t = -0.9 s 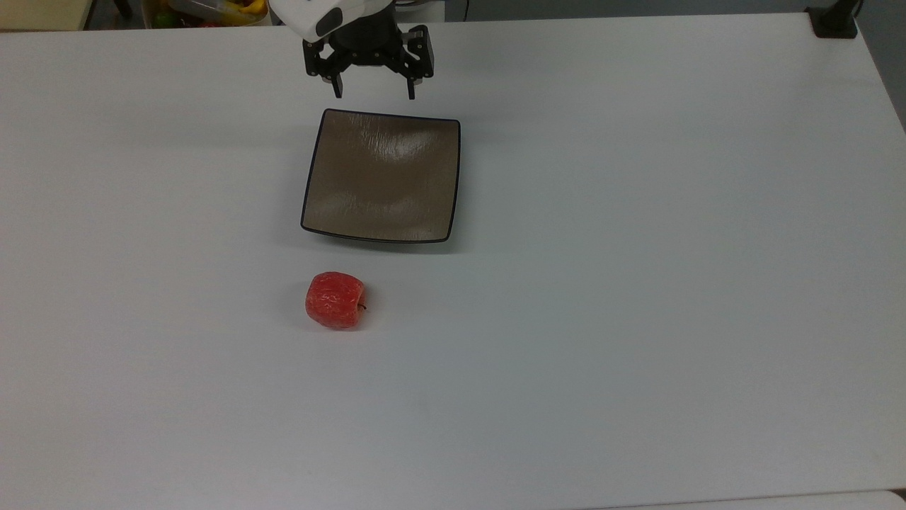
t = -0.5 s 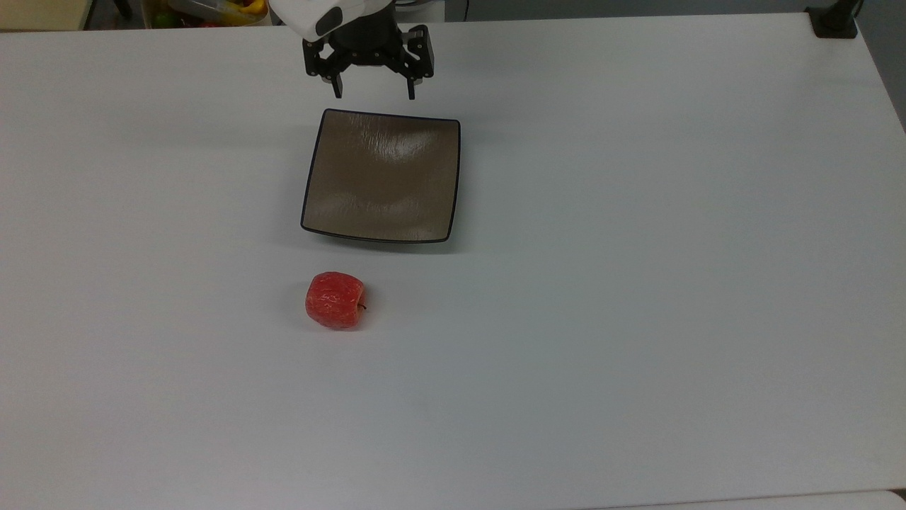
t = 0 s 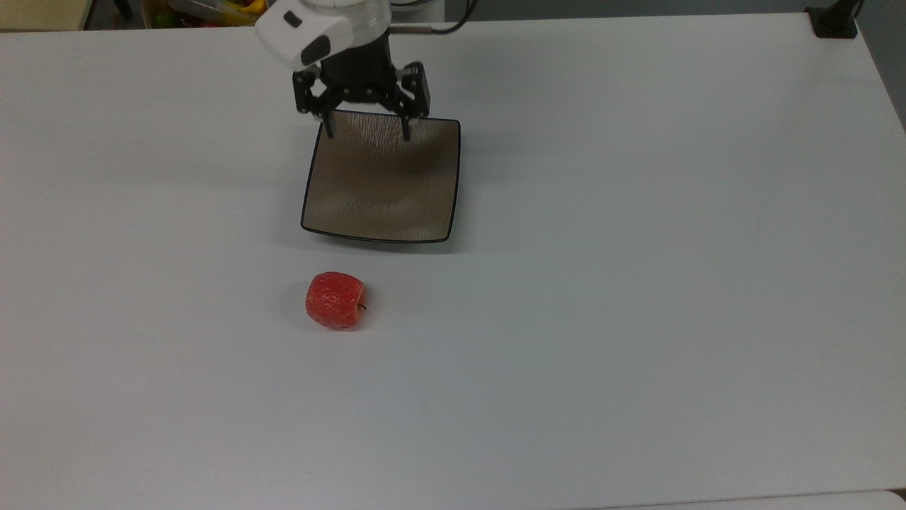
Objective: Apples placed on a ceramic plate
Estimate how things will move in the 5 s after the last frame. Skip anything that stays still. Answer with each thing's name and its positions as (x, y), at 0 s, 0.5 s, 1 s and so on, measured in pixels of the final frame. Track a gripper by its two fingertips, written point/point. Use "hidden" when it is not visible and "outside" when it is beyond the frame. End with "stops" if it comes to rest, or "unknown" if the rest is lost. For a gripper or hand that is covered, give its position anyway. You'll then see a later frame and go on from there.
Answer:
red apple: (335, 300) (335, 300) (335, 300) (335, 300) (329, 300) (322, 302) (321, 303) (318, 279) (351, 218) (374, 183) (382, 165)
gripper: (336, 132)/(404, 134) (309, 216)/(377, 226) (291, 254)/(359, 266) (290, 270)/(355, 285) (294, 277)/(358, 292) (293, 287)/(356, 304) (299, 298)/(345, 310) (290, 278)/(340, 292) (325, 204)/(374, 215) (339, 188)/(403, 198) (347, 166)/(412, 178)

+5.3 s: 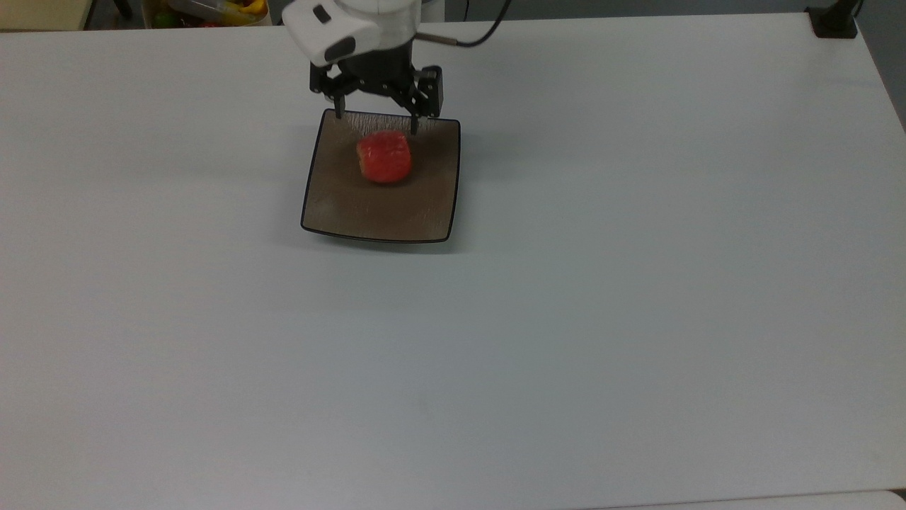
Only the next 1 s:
gripper: (343, 114)/(411, 128) (316, 78)/(386, 82) (320, 81)/(390, 84)

